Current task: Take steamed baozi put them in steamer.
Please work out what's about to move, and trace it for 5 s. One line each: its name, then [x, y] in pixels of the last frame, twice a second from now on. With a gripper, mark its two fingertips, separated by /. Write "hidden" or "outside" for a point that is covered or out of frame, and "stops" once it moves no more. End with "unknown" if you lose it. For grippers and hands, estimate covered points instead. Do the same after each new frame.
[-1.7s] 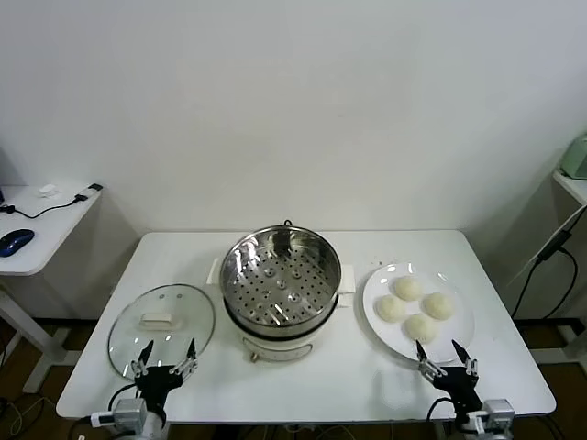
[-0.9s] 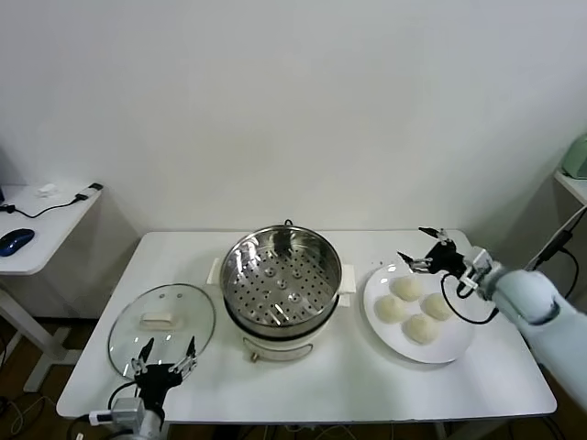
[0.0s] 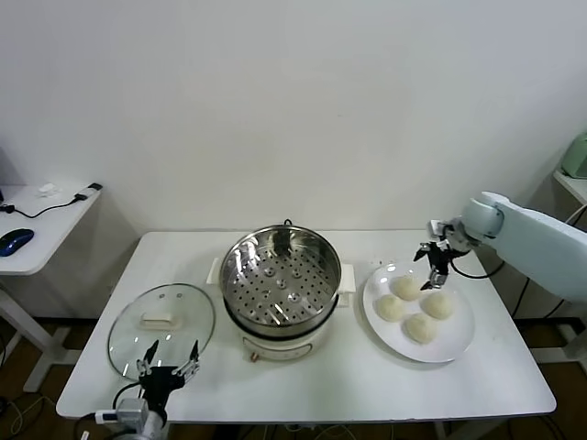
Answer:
white baozi: [407, 288] [407, 288] [407, 288] [386, 264] [343, 211] [295, 241] [285, 252] stops
robot's right gripper: [416, 263]/[421, 291] [409, 272]/[413, 299] [407, 277]/[410, 300] [399, 257]/[404, 280] [316, 205]/[336, 227] [277, 245]/[305, 253] [274, 251]/[300, 257] [273, 248]/[304, 256] [314, 216]/[344, 235] [388, 248]/[404, 278] [397, 283]/[405, 314]

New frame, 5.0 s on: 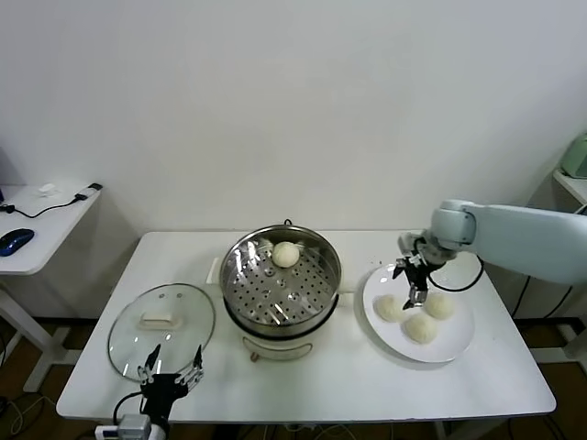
white baozi: [391, 308] [391, 302] [391, 295] [350, 271] [282, 236] [265, 259] [250, 279] stops
robot's left gripper: [159, 347]/[198, 347] [160, 346]/[200, 346] [159, 346]/[199, 346] [161, 341]/[201, 341] [163, 336]/[203, 337] [163, 336]/[204, 337] [164, 337]/[204, 338] [164, 335]/[205, 336] [164, 336]/[204, 337] [163, 343]/[203, 343] [161, 345]/[202, 346]
robot's right gripper: [397, 283]/[405, 314] [393, 292]/[398, 322] [392, 294]/[396, 316] [369, 226]/[373, 249] [278, 233]/[282, 258] [255, 260]/[258, 284] [252, 260]/[255, 292] [288, 239]/[296, 270] [393, 253]/[404, 286] [423, 295]/[431, 328] [423, 309]/[430, 341]

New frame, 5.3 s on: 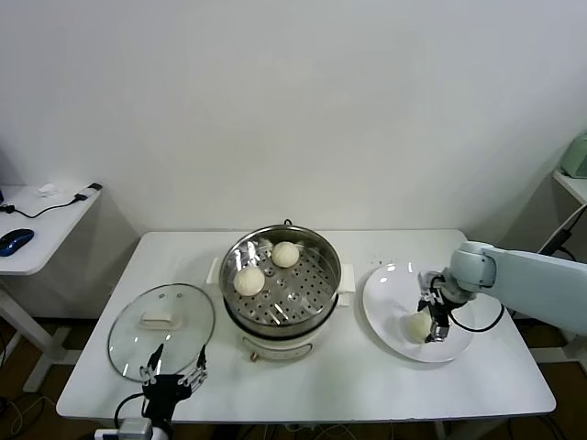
white baozi: [421, 326] [420, 312] [359, 236] [292, 276] [274, 302] [273, 309] stops
white baozi: hidden hidden [438, 305] [438, 305] [438, 305] [438, 305] [438, 305] [438, 305] [438, 305] [435, 298] [428, 281]
robot's right gripper: [422, 313]/[427, 343] [420, 297]/[426, 321] [346, 226]/[361, 249] [272, 274]/[300, 284] [263, 305]/[292, 309] [259, 301]/[297, 306] [337, 232]/[366, 256] [426, 257]/[441, 287] [443, 288]/[452, 318] [442, 290]/[448, 319] [441, 293]/[446, 316]

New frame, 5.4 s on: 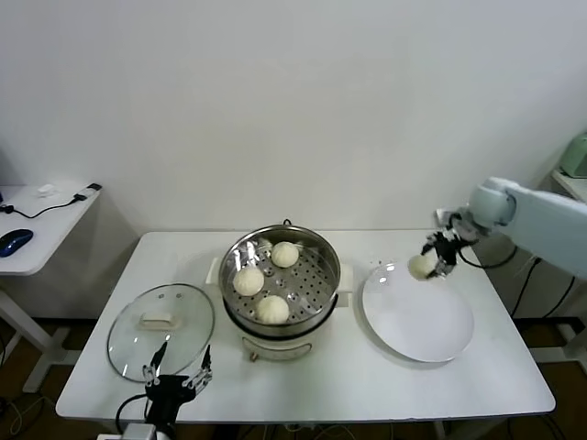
white baozi: [422, 267] [343, 253] [309, 265] [307, 280] stops
robot's left gripper: [165, 345]/[207, 347] [168, 336]/[210, 337] [163, 336]/[205, 337] [162, 335]/[204, 336] [158, 335]/[200, 336] [157, 331]/[199, 330] [152, 323]/[194, 323] [140, 324]/[183, 324] [112, 313]/[157, 319] [122, 318]/[147, 334] [130, 319]/[145, 336]
robot's right gripper: [423, 255]/[427, 278] [338, 220]/[341, 247] [309, 256]/[314, 281] [310, 268]/[316, 294] [302, 250]/[308, 282] [324, 171]/[314, 202] [394, 175]/[369, 197] [435, 264]/[404, 272] [447, 320]/[415, 321] [442, 322]/[409, 321] [442, 326]/[408, 325]

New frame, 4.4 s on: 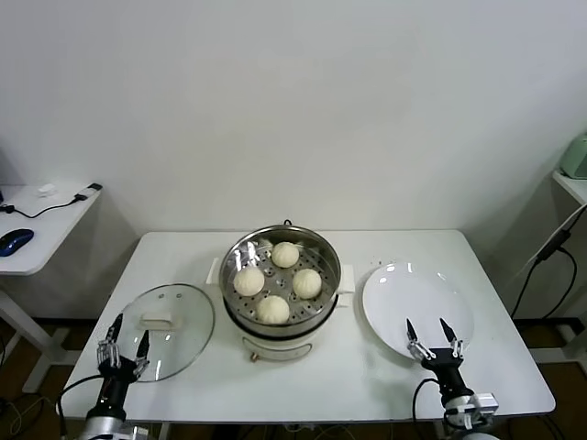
glass lid with white handle: [161, 332] [161, 332] [161, 332] [159, 331] [157, 331] [155, 330] [148, 297] [189, 276] [223, 273] [251, 275] [280, 276]
robot's left gripper: [119, 315]/[147, 330] [129, 322]/[145, 340] [138, 311]/[151, 329] [143, 303]/[155, 320] [149, 311]/[153, 318] [147, 312]/[147, 313] [128, 282]/[129, 284] [163, 248]/[164, 251] [235, 244]/[236, 246] [270, 243]/[271, 245] [270, 248]/[270, 250]
robot's right gripper: [444, 322]/[410, 321] [441, 325]/[407, 324] [442, 327]/[409, 325] [438, 328]/[405, 327] [436, 328]/[402, 327] [432, 327]/[399, 326] [435, 326]/[401, 326] [436, 327]/[401, 328] [438, 333]/[403, 334] [444, 334]/[409, 334] [447, 332]/[411, 331]

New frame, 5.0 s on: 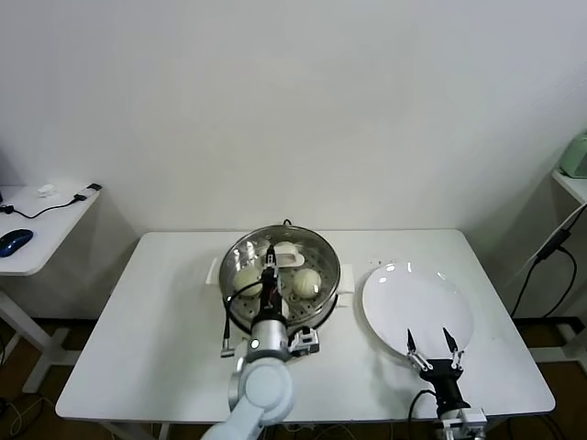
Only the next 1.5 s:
robot's left gripper: [270, 248]/[270, 250] [269, 247]/[270, 253] [265, 240]/[273, 262] [199, 242]/[234, 263]
robot's right gripper: [447, 332]/[411, 331] [444, 330]/[408, 330] [438, 328]/[403, 329] [439, 323]/[403, 324]

